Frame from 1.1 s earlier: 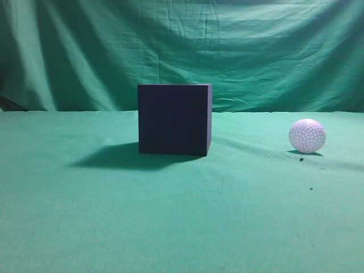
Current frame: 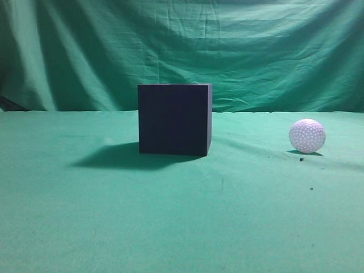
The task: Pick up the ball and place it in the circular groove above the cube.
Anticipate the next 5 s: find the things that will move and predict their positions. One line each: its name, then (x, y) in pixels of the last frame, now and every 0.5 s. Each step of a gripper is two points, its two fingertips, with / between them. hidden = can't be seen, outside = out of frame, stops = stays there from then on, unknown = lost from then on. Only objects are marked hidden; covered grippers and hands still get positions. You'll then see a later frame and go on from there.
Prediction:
white dimpled ball: (307, 136) (307, 136) (307, 136) (307, 136) (307, 136) (307, 136) (302, 126) (244, 29) (185, 44) (180, 68) (178, 84)
robot's right gripper: outside outside outside outside (298, 103)/(319, 99) (284, 140)/(319, 131) (290, 146)/(310, 141) (223, 34)/(243, 35) (168, 54)/(188, 55) (157, 73)/(189, 73) outside

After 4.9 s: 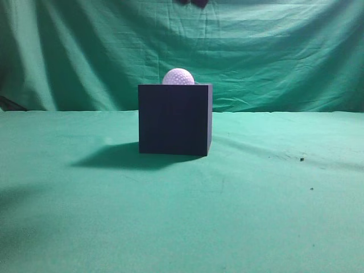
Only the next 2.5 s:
robot's right gripper: (183, 2)/(195, 5) outside outside stops

